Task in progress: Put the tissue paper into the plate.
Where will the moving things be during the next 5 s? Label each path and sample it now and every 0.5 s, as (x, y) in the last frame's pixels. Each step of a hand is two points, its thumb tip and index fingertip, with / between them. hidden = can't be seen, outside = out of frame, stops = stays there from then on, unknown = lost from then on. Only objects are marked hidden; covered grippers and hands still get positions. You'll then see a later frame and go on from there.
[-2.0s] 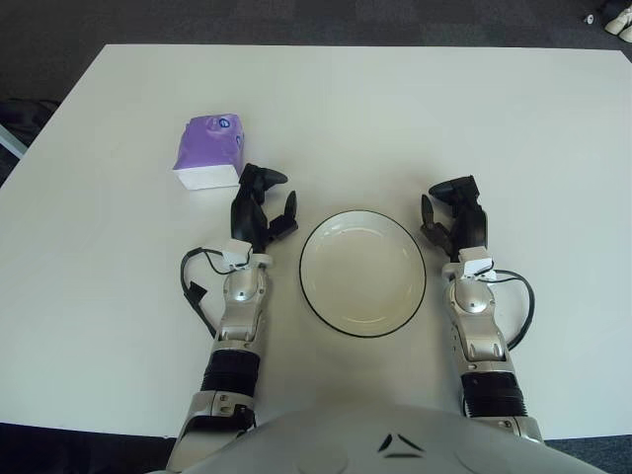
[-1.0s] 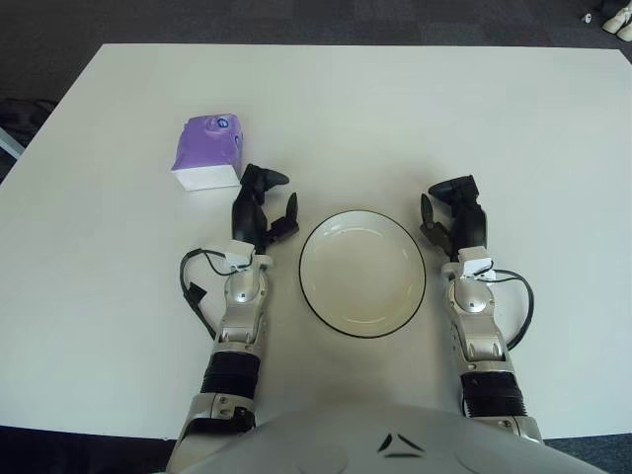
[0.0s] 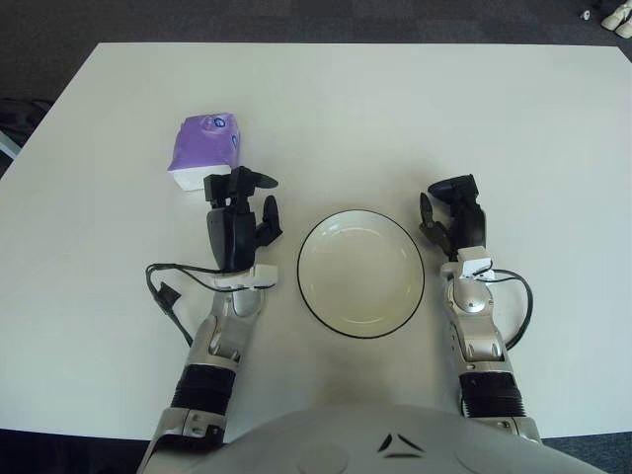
purple tissue pack: (205, 151) (205, 151) (205, 151) (206, 148) (206, 140) (206, 133) stops
left robot hand: (271, 197)/(276, 184) (262, 192)/(261, 174) (264, 189)/(241, 155) (266, 182)/(227, 134) (265, 174)/(223, 117) (263, 164)/(218, 100) (261, 152)/(212, 83) (260, 139)/(206, 66) (262, 135)/(216, 66) (264, 130)/(225, 66) (265, 128)/(229, 67)

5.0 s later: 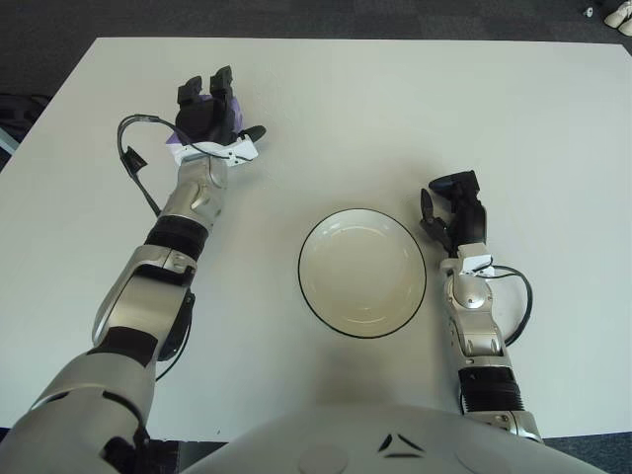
purple tissue pack: (204, 130) (202, 127) (203, 127) (204, 127) (205, 126) (206, 129) (210, 132) (215, 136) (219, 140) (223, 147) (227, 154)
left robot hand: (265, 128)/(229, 67) (262, 131)/(226, 77) (261, 129)/(227, 79) (261, 127)/(229, 81) (261, 124)/(230, 83) (261, 127)/(230, 83) (265, 132)/(234, 84) (271, 140)/(240, 87) (278, 148)/(245, 91) (283, 160)/(251, 100) (287, 168)/(260, 116)

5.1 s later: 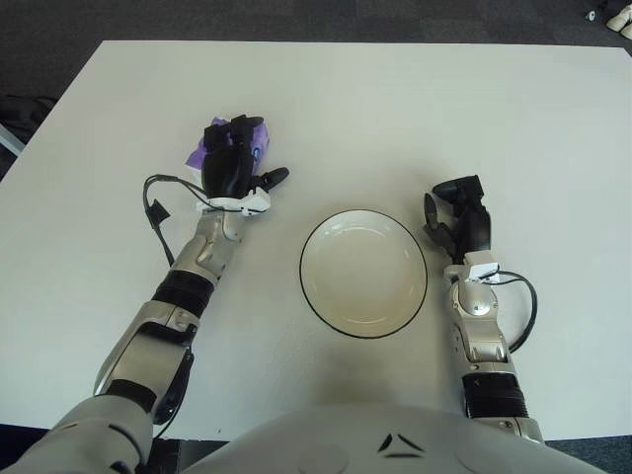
purple tissue pack: (228, 155) (230, 156) (230, 157) (231, 157) (235, 155) (238, 153) (242, 153) (243, 151) (239, 149) (232, 150) (233, 152)
left robot hand: (287, 170)/(263, 119) (283, 170)/(267, 137) (279, 167)/(270, 148) (276, 164)/(272, 155) (269, 161)/(271, 160) (262, 160)/(265, 161) (255, 160)/(258, 162) (254, 158)/(256, 160) (260, 158)/(261, 159) (261, 169)/(261, 166) (254, 176)/(254, 172)

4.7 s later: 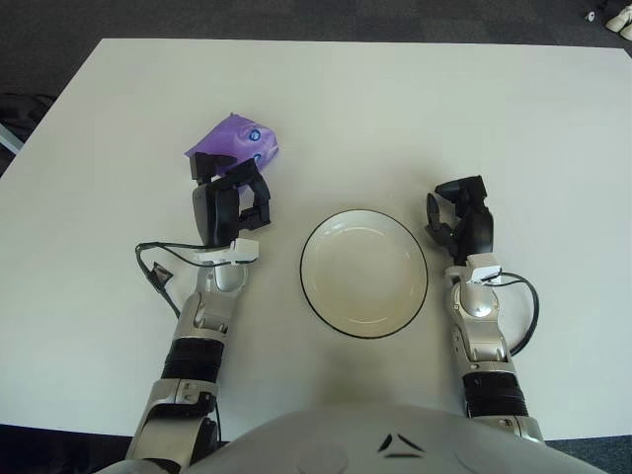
purple tissue pack: (233, 152) (233, 152) (233, 152) (233, 152) (233, 152) (233, 152) (234, 152) (235, 152) (237, 152) (240, 152) (248, 150)
left robot hand: (255, 177)/(254, 172) (254, 176)/(254, 173) (260, 175)/(253, 163) (271, 175)/(251, 146) (268, 176)/(250, 109) (264, 177)/(256, 90) (259, 179)/(258, 92) (252, 181)/(258, 98) (253, 182)/(262, 103) (257, 182)/(269, 106) (267, 180)/(278, 107)

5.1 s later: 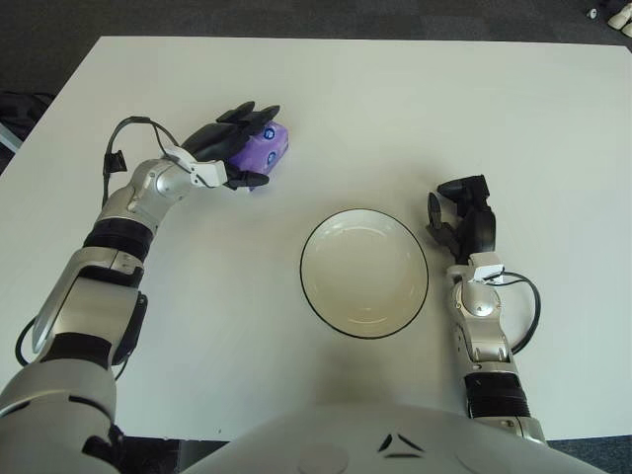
purple tissue pack: (250, 150) (260, 149) (268, 149) (270, 149) (272, 149) (271, 149) (270, 148) (269, 147) (266, 147) (262, 148) (259, 149)
left robot hand: (269, 180)/(279, 108) (278, 181)/(291, 111) (283, 184)/(303, 118) (285, 185)/(307, 122) (287, 185)/(311, 127) (285, 183)/(312, 132) (282, 181)/(311, 136) (278, 178)/(310, 140) (278, 172)/(309, 140) (281, 165)/(305, 137) (284, 161)/(299, 134)

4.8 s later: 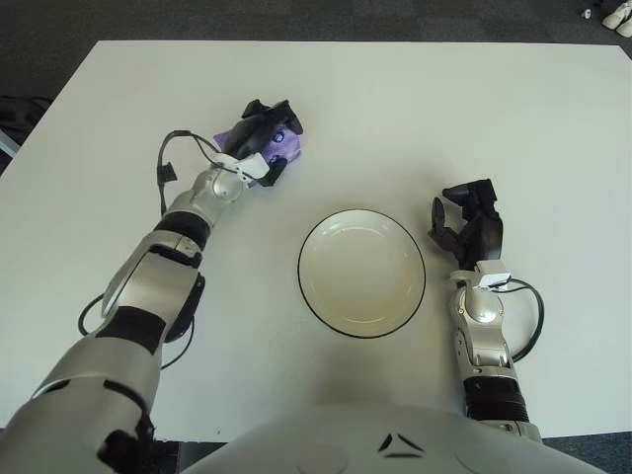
purple tissue pack: (259, 148) (259, 150) (260, 151) (261, 152) (262, 154) (263, 156) (252, 161) (242, 165) stops
left robot hand: (284, 160)/(301, 132) (284, 162)/(296, 137) (283, 163)/(291, 142) (283, 166)/(288, 147) (287, 173)/(293, 157) (291, 180)/(299, 167) (292, 179)/(289, 154) (292, 179)/(279, 142) (293, 181)/(270, 127) (293, 183)/(260, 111) (294, 186)/(250, 95)

